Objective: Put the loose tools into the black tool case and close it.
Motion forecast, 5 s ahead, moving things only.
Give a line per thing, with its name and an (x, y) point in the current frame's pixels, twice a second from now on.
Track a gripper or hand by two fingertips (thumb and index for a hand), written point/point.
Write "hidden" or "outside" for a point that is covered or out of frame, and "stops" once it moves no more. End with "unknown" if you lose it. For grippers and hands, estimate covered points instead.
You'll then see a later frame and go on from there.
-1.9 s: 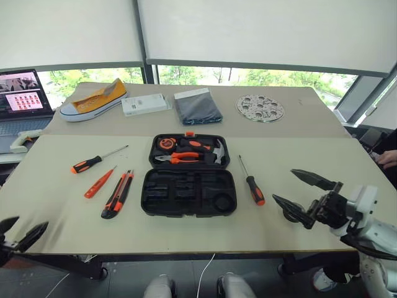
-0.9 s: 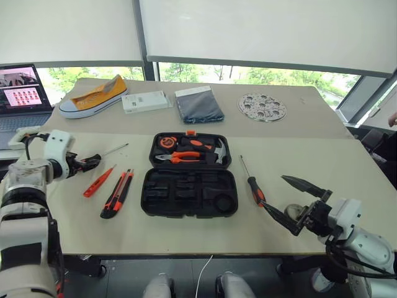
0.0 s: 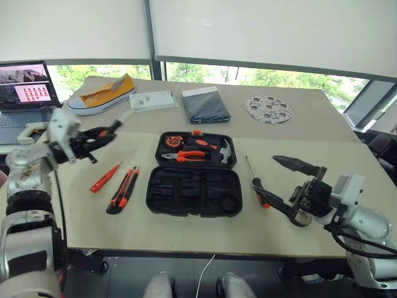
black and orange screwdriver: (110, 130) (170, 167) (180, 173) (181, 174) (184, 174) (185, 174) (184, 175) (179, 175) stops
black and orange screwdriver: (258, 186) (256, 184) (256, 183) (256, 184) (257, 184) (257, 184) (257, 184) (250, 181) (254, 183) (229, 179) (204, 174)
roll of black tape: (301, 217) (298, 214) (297, 213) (298, 213) (299, 214) (300, 214) (299, 213) (291, 209) (296, 213) stops
left gripper: (109, 129)/(117, 135) (165, 165)/(166, 172) (175, 171)/(174, 177) (180, 153)/(183, 167) (184, 164)/(185, 169) (187, 170)/(187, 173) (157, 158)/(164, 179) (141, 187)/(143, 218) (162, 173)/(169, 206) (147, 176)/(158, 205) (133, 178)/(146, 204)
right gripper: (272, 157)/(252, 186) (265, 166)/(254, 197) (261, 169)/(250, 200) (258, 167)/(247, 197) (258, 165)/(246, 195) (259, 165)/(245, 194) (297, 190)/(275, 207) (305, 199)/(280, 208) (262, 183)/(244, 194) (238, 177)/(228, 187) (214, 171)/(211, 180)
human hand on the right: outside (395, 126)/(386, 121) (391, 134)/(379, 130) (391, 132)/(381, 132) outside outside (395, 137)/(390, 137) (390, 130)/(379, 132) (394, 131)/(387, 133) (394, 129)/(388, 131) (394, 127)/(389, 130)

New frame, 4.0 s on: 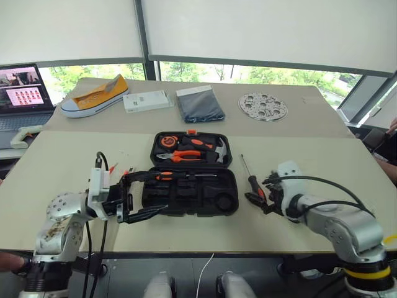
black and orange screwdriver: (254, 183) (229, 179) (204, 174) (197, 178) (202, 179) (202, 181) stops
orange voltage tester pen: (102, 179) (100, 179) (99, 179) (99, 180) (97, 180) (97, 180) (97, 181) (96, 182) stops
orange and black utility knife: (120, 191) (119, 191) (118, 192) (117, 192) (115, 192) (116, 192) (115, 193) (115, 194) (114, 194) stops
left gripper: (162, 173)/(169, 206) (147, 176)/(158, 205) (133, 178)/(146, 204) (128, 180)/(144, 204) (130, 181)/(146, 205) (130, 182)/(146, 205) (118, 182)/(135, 204) (91, 181)/(113, 198) (84, 180)/(106, 193) (82, 179)/(104, 189) (80, 179)/(101, 184)
right gripper: (262, 183)/(244, 194) (238, 177)/(228, 187) (214, 171)/(211, 180) (208, 173)/(208, 183) (210, 174)/(210, 183) (199, 174)/(200, 180) (194, 174)/(195, 181) (198, 164)/(196, 181) (208, 162)/(204, 186) (220, 162)/(213, 192) (233, 163)/(222, 198)
human hand on the right: (394, 131)/(387, 133) (394, 129)/(388, 131) (394, 127)/(389, 130) (394, 125)/(389, 128) (392, 124)/(387, 127) (392, 125)/(388, 129) (391, 125)/(386, 128) (391, 126)/(383, 128) (386, 123)/(378, 125) (380, 120)/(372, 122) (375, 117)/(367, 119)

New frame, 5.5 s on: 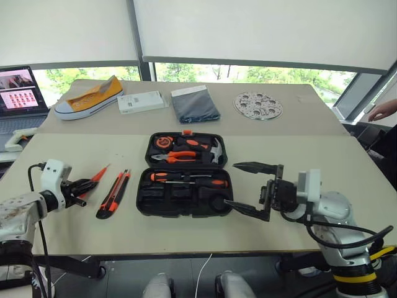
orange voltage tester pen: (93, 183) (155, 177) (172, 188) (171, 187) (171, 187) (169, 188) (170, 188) (169, 189) (166, 191) (168, 190) (172, 188)
roll of black tape: (292, 212) (295, 213) (292, 212) (292, 212) (293, 212) (292, 212) (293, 211) (290, 210) (284, 208) (287, 210) hidden
left gripper: (94, 180)/(99, 183) (148, 172)/(149, 181) (167, 183)/(166, 191) (168, 183)/(167, 191) (169, 183)/(167, 191) (170, 181)/(167, 195) (172, 179)/(170, 188) (171, 182)/(171, 185) (166, 183)/(166, 186) (82, 189)/(100, 201) (60, 200)/(84, 206)
right gripper: (233, 165)/(223, 201) (251, 163)/(243, 199) (251, 170)/(241, 206) (250, 169)/(240, 204) (250, 168)/(239, 202) (248, 168)/(238, 202) (246, 168)/(236, 201) (245, 168)/(235, 201) (246, 169)/(236, 201) (248, 172)/(238, 203) (248, 179)/(242, 212)
human hand on the right: (377, 119)/(368, 121) (381, 121)/(373, 123) (378, 122)/(371, 123) (379, 123)/(372, 124) (380, 124)/(373, 126) (379, 123)/(372, 126) (381, 124)/(373, 126) (378, 124)/(371, 125) (372, 120)/(365, 122) (378, 123)/(371, 125) (384, 127)/(377, 128)

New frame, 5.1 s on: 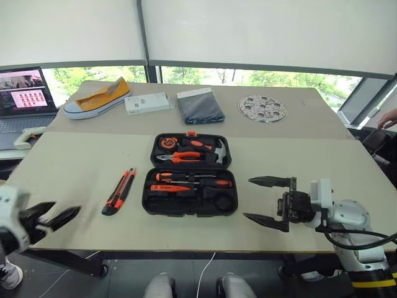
orange and black utility knife: (120, 192) (117, 194) (118, 189) (167, 192) (180, 199) (180, 202) (181, 205) stops
left gripper: (56, 202)/(81, 207) (107, 191)/(129, 194) (118, 184)/(128, 190) (165, 186)/(163, 203) (177, 191)/(176, 204) (181, 185)/(180, 194) (185, 179)/(184, 184) (181, 191)/(182, 199) (182, 192)/(182, 199) (183, 194)/(182, 198) (161, 189)/(165, 202)
right gripper: (248, 180)/(243, 214) (247, 177)/(239, 209) (247, 181)/(241, 214) (271, 180)/(262, 211) (272, 185)/(262, 217) (270, 183)/(259, 215) (268, 180)/(257, 212) (267, 181)/(256, 212) (267, 182)/(255, 212) (267, 183)/(255, 213) (297, 207)/(281, 232)
human hand on the right: (385, 127)/(378, 129) (385, 125)/(379, 127) (388, 129)/(381, 129) (389, 129)/(383, 129) (385, 128)/(378, 128) (387, 129)/(381, 130) (390, 131)/(383, 132) stops

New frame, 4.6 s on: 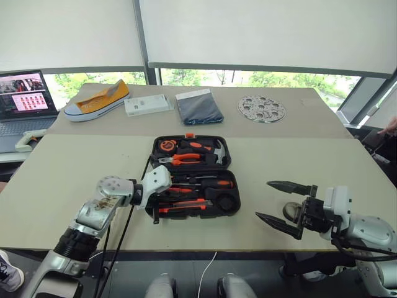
roll of black tape: (294, 212) (294, 212) (295, 212) (297, 213) (296, 213) (250, 202) (223, 199) (229, 201) (227, 202) (226, 203) (229, 209)
left gripper: (181, 197)/(180, 201) (157, 187)/(162, 202) (144, 183)/(151, 210) (171, 198)/(170, 235) (175, 198)/(174, 235) (171, 197)/(172, 232) (166, 196)/(169, 227) (155, 191)/(164, 220) (141, 180)/(153, 203) (132, 170)/(134, 172) (151, 177)/(152, 180)
right gripper: (266, 183)/(255, 212) (304, 213)/(288, 237) (330, 232)/(311, 252) (309, 211)/(294, 232) (293, 213)/(279, 226) (247, 202)/(241, 213) (220, 199)/(216, 207) (228, 199)/(222, 210) (231, 189)/(227, 204) (240, 163)/(240, 166) (231, 175)/(231, 178)
human hand on the right: (390, 133)/(379, 133) (391, 134)/(380, 134) (392, 132)/(381, 133) (393, 128)/(382, 126) (392, 134)/(381, 133) (391, 130)/(380, 130) stops

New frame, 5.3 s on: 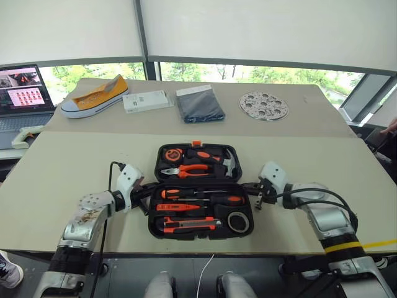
black and orange screwdriver: (188, 194) (189, 196) (189, 196) (189, 196) (187, 194) (180, 184) (185, 189) hidden hidden hidden hidden
black and orange screwdriver: (215, 200) (216, 202) (216, 202) (216, 202) (214, 201) (207, 192) (210, 199) hidden hidden hidden hidden
orange voltage tester pen: (180, 207) (181, 210) (181, 210) (181, 210) (180, 209) (171, 197) (176, 202) hidden hidden hidden hidden
orange and black utility knife: (189, 225) (190, 228) (190, 228) (190, 228) (189, 225) (177, 214) (182, 219) hidden hidden hidden hidden
roll of black tape: (238, 222) (239, 224) (240, 224) (241, 225) (238, 222) (226, 213) (231, 220) hidden hidden hidden hidden
black tool case: (200, 192) (201, 194) (201, 194) (201, 194) (199, 192) (191, 174) (197, 200) (197, 203) (194, 203) (191, 189) (194, 183)
left gripper: (159, 184)/(159, 187) (153, 181)/(159, 189) (159, 172)/(162, 178) (164, 165)/(164, 168) (159, 162)/(158, 169) (146, 146)/(149, 150) (136, 181)/(141, 188) (144, 168)/(146, 172) (151, 171)/(151, 174) (149, 174)/(149, 178) (153, 153)/(153, 156)
right gripper: (239, 184)/(239, 188) (247, 181)/(241, 187) (236, 174)/(233, 179) (228, 169)/(228, 173) (234, 166)/(232, 172) (237, 155)/(235, 160) (253, 182)/(247, 188) (254, 220)/(251, 223) (241, 231)/(240, 234) (231, 196)/(230, 199) (238, 191)/(238, 194)
human hand on the right: (391, 132)/(381, 132) (388, 130)/(377, 131) (388, 128)/(377, 130) (390, 125)/(379, 125) (386, 129)/(373, 130) (388, 121)/(380, 121) outside outside outside outside outside

